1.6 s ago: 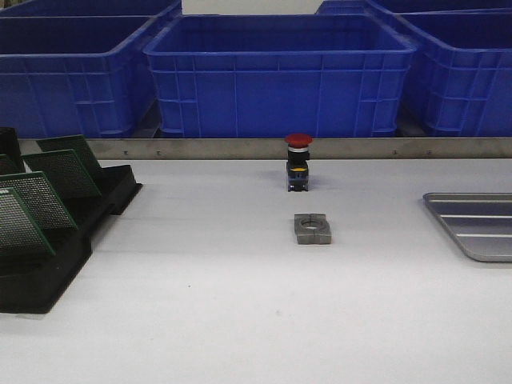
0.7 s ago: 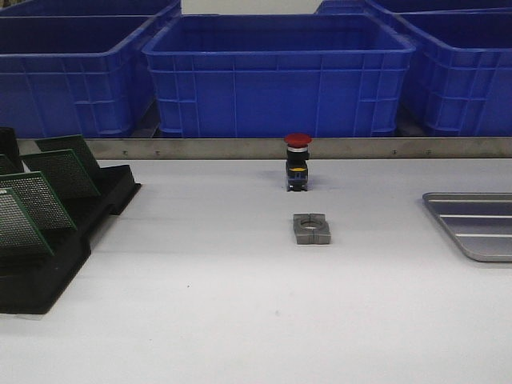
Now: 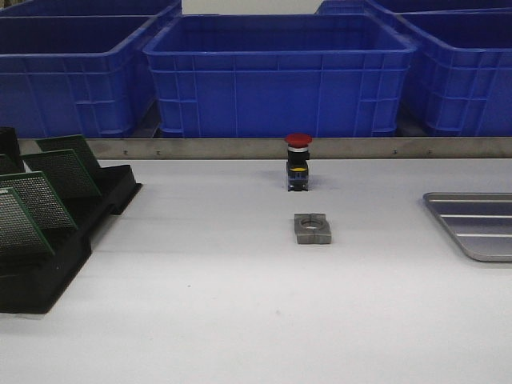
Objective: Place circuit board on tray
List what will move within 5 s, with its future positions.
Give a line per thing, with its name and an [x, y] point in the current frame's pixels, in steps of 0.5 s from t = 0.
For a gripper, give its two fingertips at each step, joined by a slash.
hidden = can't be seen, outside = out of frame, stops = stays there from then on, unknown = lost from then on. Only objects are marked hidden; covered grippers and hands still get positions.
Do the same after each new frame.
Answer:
green perforated circuit board: hidden hidden hidden hidden hidden hidden [10, 128] [67, 129] [168, 214] [196, 256] [196, 257]
robot's left gripper: outside outside outside outside outside outside outside [50, 104]/[50, 104] [171, 190]/[171, 190] [209, 239]/[209, 239] [209, 239]/[209, 239]

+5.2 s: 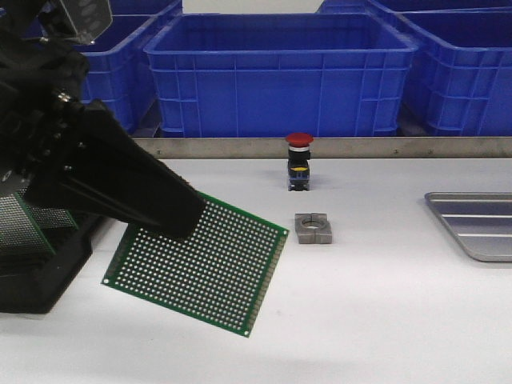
green perforated circuit board: [196, 257] [196, 257] [196, 257] [197, 266] [198, 275] [295, 243] [392, 210] [490, 178] [484, 194] [483, 212] [483, 218]
robot's left gripper: [209, 239]/[209, 239] [209, 239]/[209, 239] [209, 239]/[209, 239] [209, 239]/[209, 239] [207, 240]/[216, 245] [170, 182]/[181, 174] [171, 180]/[182, 172] [171, 179]/[182, 171] [170, 178]/[181, 170] [104, 59]/[104, 83] [52, 123]/[34, 154]
robot's right gripper: outside [383, 223]/[432, 190] [223, 260]/[272, 205] [184, 295]/[219, 253] [200, 293]/[201, 292] [356, 195]/[357, 195] outside [509, 194]/[510, 194] [479, 178]/outside [485, 128]/outside [485, 127]/outside

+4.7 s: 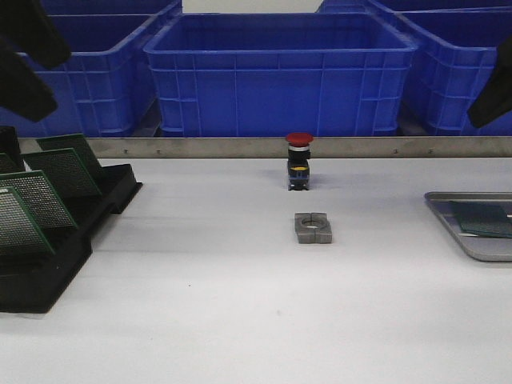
green perforated circuit board: [15, 224] [15, 224] [15, 224] [14, 220] [18, 151] [109, 131] [193, 148] [217, 138] [254, 115] [403, 106] [474, 138]
robot's left gripper: [73, 79]/[65, 115] [20, 152]/outside [28, 211]/[8, 241] [26, 225]/[24, 227] [14, 146]/[13, 147] [143, 85]/[143, 86] [220, 123]/[220, 123] [240, 101]/[241, 101] [232, 91]/[238, 105] [182, 75]/[192, 82] [182, 75]/[193, 81]
robot's right gripper: [485, 127]/outside [485, 127]/outside [485, 127]/outside [485, 127]/outside [487, 89]/outside [327, 70]/[360, 68] [201, 130]/[235, 109] [214, 151]/[222, 145] [223, 142]/[224, 142] [401, 108]/[402, 108] [495, 170]/[496, 170]

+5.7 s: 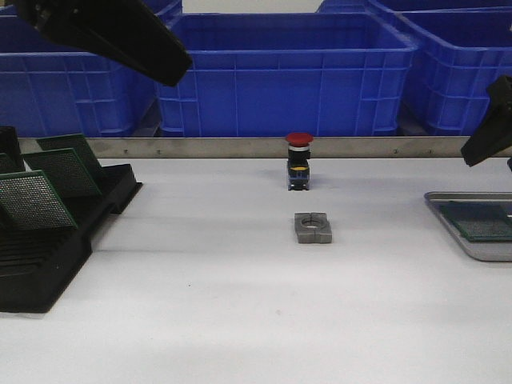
robot's left gripper: [182, 74]/[193, 81] [93, 38]/[94, 38] outside outside outside outside outside outside outside stops
robot's right gripper: [477, 167]/outside [503, 96]/[503, 96] outside outside outside outside outside outside outside outside outside

